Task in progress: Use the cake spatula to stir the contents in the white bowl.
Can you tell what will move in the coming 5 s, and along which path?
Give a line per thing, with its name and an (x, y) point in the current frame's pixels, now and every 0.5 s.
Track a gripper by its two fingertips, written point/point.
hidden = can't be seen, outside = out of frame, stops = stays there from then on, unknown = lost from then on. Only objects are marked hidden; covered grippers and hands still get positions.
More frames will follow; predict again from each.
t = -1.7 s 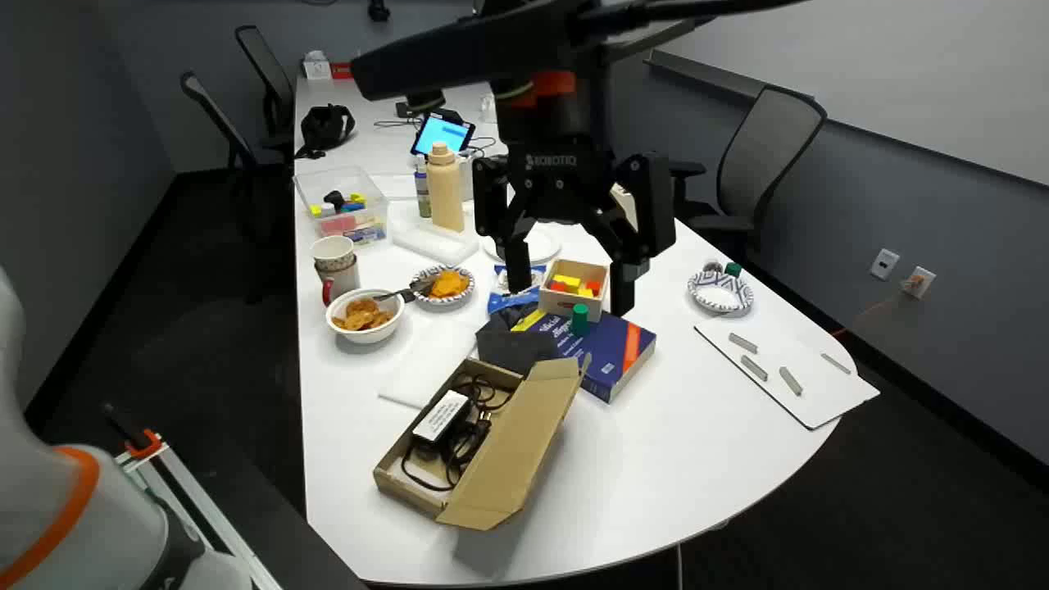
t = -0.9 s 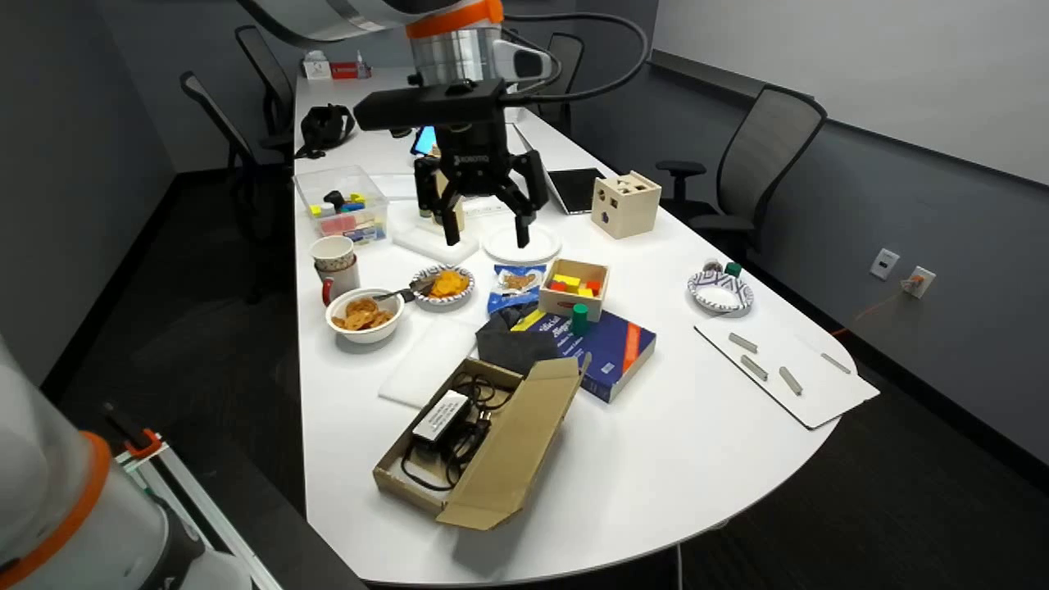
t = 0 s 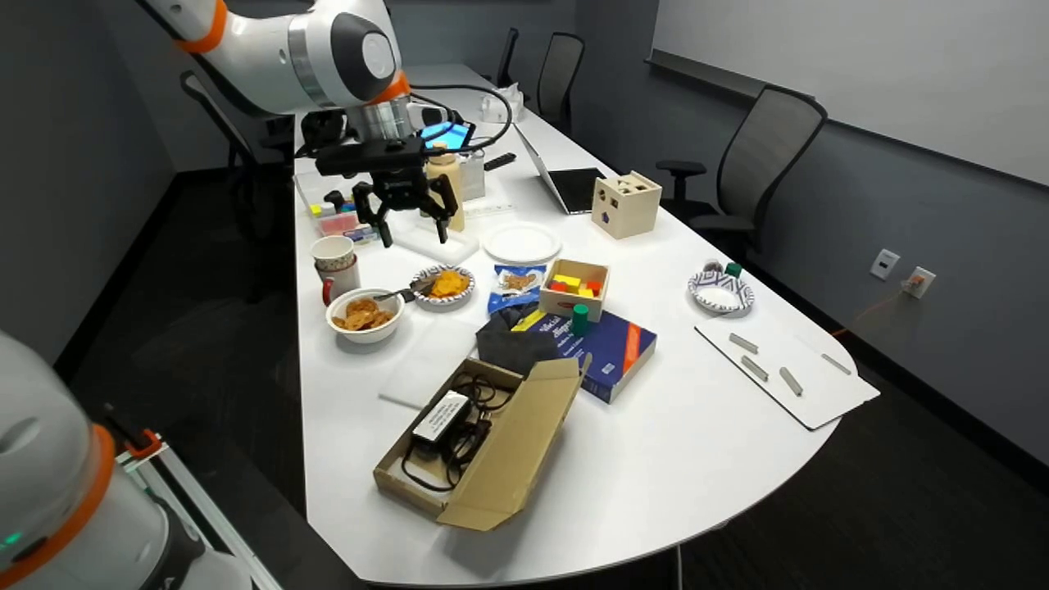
cake spatula: (405, 292) (405, 292) (405, 292) (405, 292) (405, 292) (405, 292) (405, 292) (405, 292) (405, 292) (400, 290) (384, 281)
patterned paper plate of orange snacks: (443, 285) (443, 285) (443, 285) (443, 285) (443, 285) (443, 285) (443, 285) (443, 285) (443, 285) (437, 283) (415, 274)
gripper: (443, 242)/(392, 247) (424, 236)/(377, 244) (410, 253)/(366, 263) (397, 288)/(356, 297) (403, 297)/(364, 307) (398, 290)/(361, 304) (400, 287)/(363, 303) (405, 291)/(369, 310) (409, 293)/(376, 311) (403, 300)/(390, 307) (399, 298)/(398, 299)

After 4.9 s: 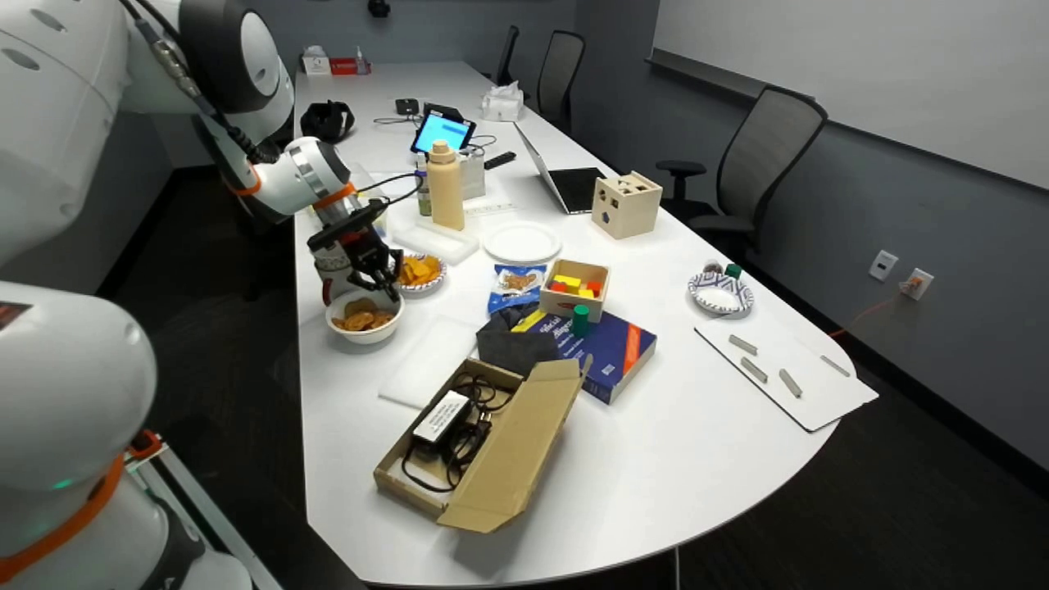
cake spatula: (385, 284) (377, 267) (368, 251) (359, 239) (343, 273) (343, 285) (352, 291) (364, 285) (359, 283) (350, 279) (346, 290)
gripper: (399, 299)/(398, 300) (397, 295)/(396, 296) (395, 247)/(394, 248) (370, 239)/(369, 240) (348, 269)/(345, 269) (351, 277)/(349, 278) (358, 290)/(356, 290) (371, 279)/(370, 280) (364, 284)/(362, 285) (356, 277)/(354, 277) (350, 286)/(348, 287)

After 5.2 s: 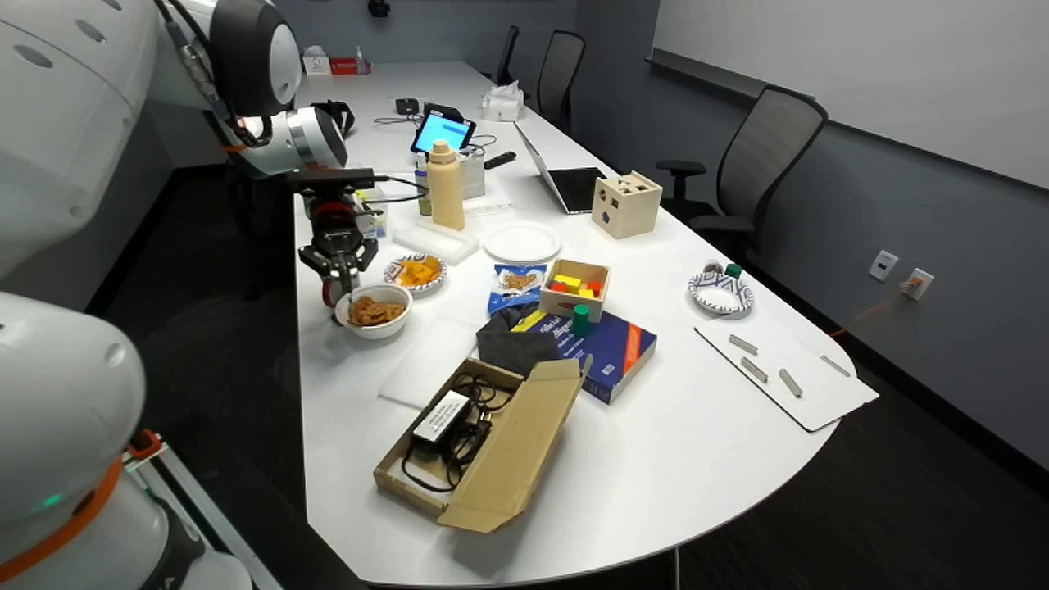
cake spatula: (347, 293) (362, 289) (370, 286) (369, 285) (359, 289) (351, 299) (347, 306) (354, 312) (369, 302) (373, 295) (362, 293)
white bowl of chips: (374, 311) (374, 311) (374, 311) (375, 310) (370, 313) (362, 320) (358, 329) (361, 334) (369, 338) (381, 324) (372, 315)
gripper: (351, 289)/(349, 289) (372, 278)/(370, 279) (377, 284)/(375, 284) (378, 288)/(377, 289) (362, 292)/(361, 292) (350, 293)/(348, 293) (346, 290)/(344, 290) (350, 290)/(347, 290) (369, 285)/(367, 286) (372, 288)/(371, 289) (362, 290)/(360, 291)

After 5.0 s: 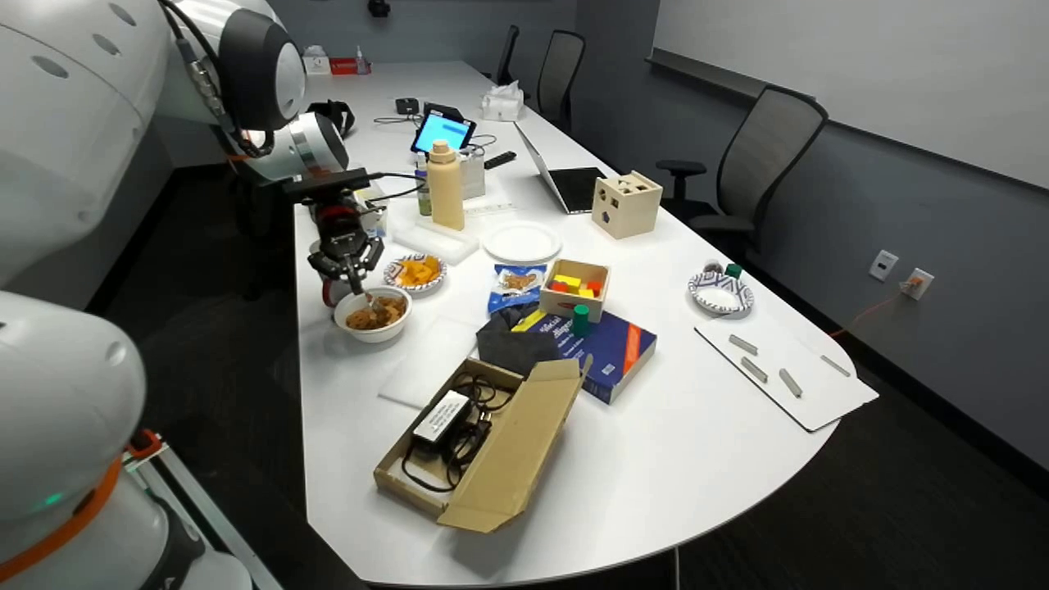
cake spatula: (362, 293) (351, 297) (353, 289) (348, 231) (348, 211) (365, 234) (382, 256) (387, 268) (390, 277) (390, 281) (389, 286)
gripper: (362, 290)/(360, 291) (350, 291)/(348, 291) (354, 287)/(352, 288) (345, 232)/(343, 232) (349, 201)/(347, 201) (372, 238)/(371, 239) (388, 265)/(386, 267) (393, 279)/(392, 280) (395, 294)/(394, 296) (394, 306)/(393, 307) (392, 306)/(391, 308)

